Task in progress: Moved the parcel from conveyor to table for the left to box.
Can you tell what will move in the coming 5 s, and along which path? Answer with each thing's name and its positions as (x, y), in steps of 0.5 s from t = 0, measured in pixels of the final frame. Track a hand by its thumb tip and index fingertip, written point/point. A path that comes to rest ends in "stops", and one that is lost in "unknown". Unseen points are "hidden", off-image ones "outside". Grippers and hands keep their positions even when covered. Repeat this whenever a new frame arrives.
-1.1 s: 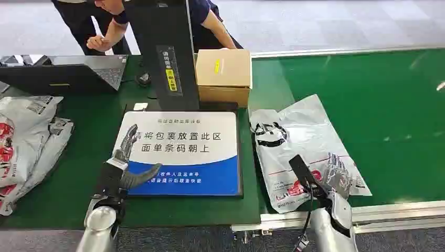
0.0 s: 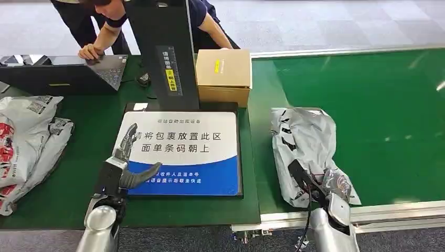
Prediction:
white plastic parcel with red and black print: (310, 157) (316, 150) (321, 144) (314, 121) (249, 117) (211, 122) (202, 127) (192, 133) (183, 144) (175, 155) (175, 155)
left robot hand: (161, 164)/(136, 125) (161, 164)/(136, 125) (162, 164)/(137, 125) (161, 162)/(134, 123) (159, 163)/(132, 124) (159, 159)/(132, 120) (143, 149)/(107, 116) (126, 139)/(83, 112) (122, 135)/(75, 109) (121, 134)/(73, 108) (120, 137)/(71, 110)
right robot hand: (316, 180)/(329, 169) (319, 174)/(332, 164) (323, 169)/(335, 158) (318, 152)/(333, 141) (266, 148)/(275, 132) (237, 150)/(242, 131) (228, 151)/(232, 132) (218, 152)/(222, 133) (211, 156)/(211, 127) (207, 156)/(209, 116) (217, 140)/(245, 98)

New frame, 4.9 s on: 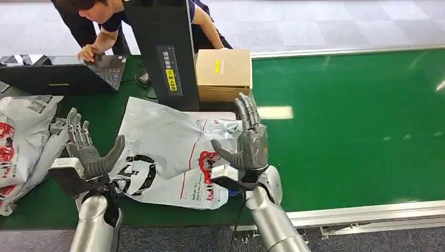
white plastic parcel with red and black print: (175, 155) (174, 156) (174, 156) (172, 156) (171, 157) (170, 157) (168, 158) (164, 155) (151, 147) (137, 142) (130, 139)
left robot hand: (122, 136)/(74, 109) (113, 139)/(59, 111) (161, 157)/(127, 109) (175, 167)/(152, 118) (183, 173)/(167, 126) (187, 177)/(175, 133) (189, 176)/(181, 139) (179, 164)/(174, 144) (162, 151)/(156, 142) (144, 144)/(138, 136) (133, 141)/(127, 133)
right robot hand: (213, 141)/(237, 100) (233, 136)/(277, 94) (246, 139)/(294, 94) (246, 139)/(293, 92) (245, 137)/(292, 91) (244, 136)/(290, 90) (244, 135)/(290, 90) (244, 135)/(291, 91) (244, 136)/(291, 92) (244, 139)/(290, 95) (245, 141)/(290, 97)

